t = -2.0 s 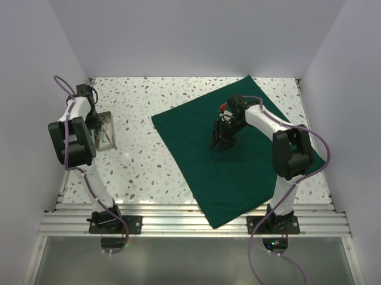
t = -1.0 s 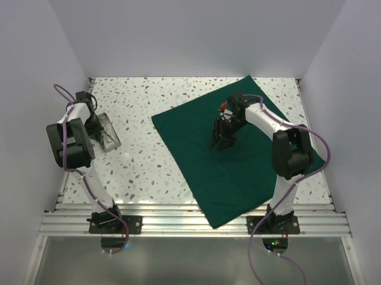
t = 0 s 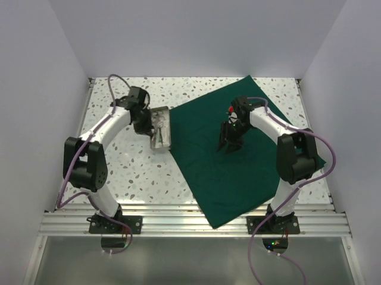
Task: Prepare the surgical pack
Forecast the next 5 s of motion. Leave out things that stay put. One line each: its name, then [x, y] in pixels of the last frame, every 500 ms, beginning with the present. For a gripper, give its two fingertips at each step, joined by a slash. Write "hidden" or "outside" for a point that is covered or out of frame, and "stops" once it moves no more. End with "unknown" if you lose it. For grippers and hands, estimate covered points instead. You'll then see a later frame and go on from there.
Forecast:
metal tray of surgical instruments: [160, 128] [211, 138] [212, 140] [212, 140] [209, 140] [195, 140] [194, 140] [192, 139] [189, 138] [194, 145] [203, 148]
dark green surgical cloth: [237, 151] [237, 151] [237, 151] [237, 151] [233, 151] [217, 149] stops
robot's left gripper: [152, 134]/[152, 134] [202, 142]/[202, 142] [194, 143]/[207, 143] [170, 125]/[182, 124] [164, 136]/[174, 133] [141, 144]/[152, 139] [138, 135]/[150, 130] [139, 140]/[151, 135] [139, 142]/[151, 136] [136, 144]/[148, 137] [131, 147]/[144, 140]
robot's right gripper: [218, 150]/[226, 153] [240, 143]/[247, 147] [240, 147]/[248, 150] [236, 153]/[244, 156] [226, 157]/[235, 158] [213, 137]/[222, 138] [202, 129]/[209, 129] [201, 130]/[206, 131] [201, 134]/[201, 134] [210, 146]/[210, 146] [217, 155]/[217, 155]

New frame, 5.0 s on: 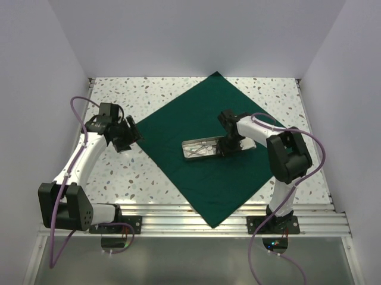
metal tray of surgical instruments: [204, 148] [208, 144] [212, 144] [212, 144] [212, 144] [211, 144] [205, 144] [198, 145] stops
dark green surgical cloth: [217, 149] [217, 149] [217, 149] [217, 149] [217, 149] [216, 149] [209, 149] [202, 149] stops
robot's left gripper: [131, 147]/[143, 140] [131, 147]/[144, 140] [132, 149]/[145, 141] [133, 150]/[146, 142] [143, 148]/[151, 143] [150, 142]/[160, 137] [142, 145]/[151, 139] [133, 145]/[143, 139] [126, 139]/[137, 132] [127, 152]/[138, 145] [128, 152]/[140, 145]
robot's right gripper: [217, 156]/[217, 156] [219, 154]/[219, 154] [223, 154]/[223, 154] [223, 152]/[223, 153] [223, 133]/[228, 138] [224, 150]/[235, 150] [215, 171]/[228, 166] [209, 211]/[218, 201] [193, 228]/[202, 212] [199, 224]/[205, 213] [198, 226]/[202, 219]

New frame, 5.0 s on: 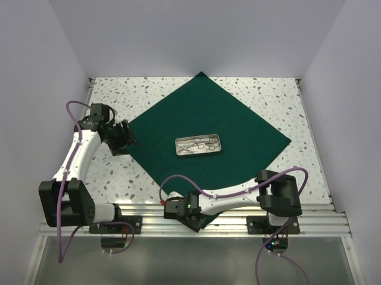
dark green surgical cloth: [202, 149] [202, 147] [202, 132] [202, 125] [202, 121] [202, 121] [202, 121] [202, 121] [207, 121] [215, 121] [222, 121]
robot's left gripper: [128, 152]/[140, 145] [129, 153]/[140, 146] [120, 148]/[132, 141] [118, 144]/[130, 137] [118, 143]/[131, 136] [111, 142]/[126, 133] [112, 144]/[124, 136] [119, 140]/[120, 140] [129, 122]/[129, 122] [184, 109]/[184, 109] [204, 118]/[204, 118]
robot's right gripper: [198, 226]/[202, 219] [200, 216]/[200, 216] [190, 159]/[190, 159] [192, 125]/[192, 125] [199, 118]/[199, 118] [191, 123]/[203, 118] [193, 120]/[199, 119] [194, 128]/[197, 127] stops

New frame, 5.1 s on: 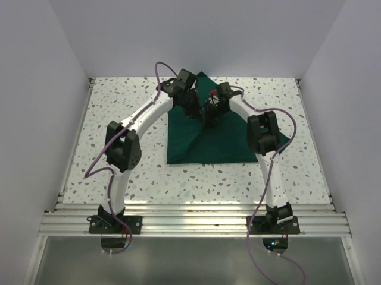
dark green surgical cloth: [224, 121] [224, 121] [224, 121] [224, 121] [224, 121] [224, 121] [220, 120] [207, 119] [198, 119] [197, 118] [195, 118]
robot's left gripper: [204, 118]/[204, 118] [207, 122]/[207, 122] [200, 119]/[210, 115] [199, 134]/[204, 133] [203, 138]/[208, 137] [203, 138]/[208, 137] [203, 137]/[208, 136] [202, 138]/[208, 137] [201, 138]/[207, 137] [195, 137]/[202, 135] [162, 137]/[169, 134]
robot's right gripper: [195, 127]/[198, 129] [195, 126]/[198, 129] [214, 113]/[217, 116] [263, 119]/[273, 126] [280, 139]/[290, 148] [280, 136]/[288, 142] [280, 135]/[280, 135] [228, 93]/[228, 93] [192, 101]/[192, 102] [190, 104]/[190, 104] [185, 105]/[185, 105]

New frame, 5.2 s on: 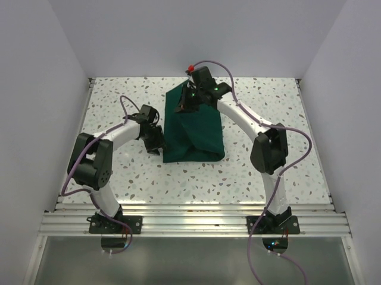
robot's left gripper: [160, 153]/[167, 150] [160, 152]/[167, 149] [150, 140]/[159, 135] [162, 130]/[165, 128] [168, 138]/[170, 136] [167, 138]/[170, 137] [167, 135]/[170, 133] [174, 131]/[177, 129] [174, 133]/[178, 131] [170, 119]/[175, 116] [172, 115]/[178, 111]
robot's right gripper: [176, 112]/[176, 112] [167, 125]/[168, 125] [162, 123]/[170, 124] [204, 132]/[204, 132] [212, 153]/[212, 153] [215, 158]/[215, 158] [218, 145]/[218, 145] [209, 100]/[210, 100] [214, 106]/[215, 106] [222, 107]/[225, 108] [215, 94]/[223, 95]

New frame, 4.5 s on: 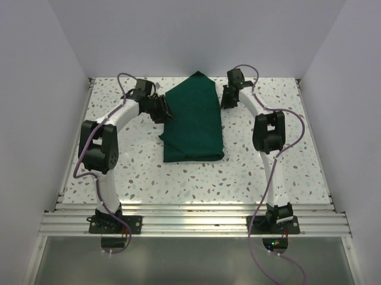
robot's left gripper: [170, 122]/[176, 119] [172, 114]/[178, 111] [173, 114]/[178, 110] [171, 114]/[175, 110] [171, 114]/[175, 110] [171, 114]/[175, 110] [172, 115]/[176, 111] [172, 115]/[176, 111] [159, 103]/[172, 96] [160, 99]/[171, 94] [166, 96]/[173, 92]
robot's right gripper: [222, 108]/[224, 108] [215, 94]/[223, 95] [213, 96]/[217, 97] [219, 97]/[219, 97] [225, 96]/[227, 96] [210, 99]/[214, 100] [211, 138]/[211, 138] [216, 156]/[216, 156] [211, 101]/[221, 105] [211, 96]/[222, 99] [211, 91]/[219, 94]

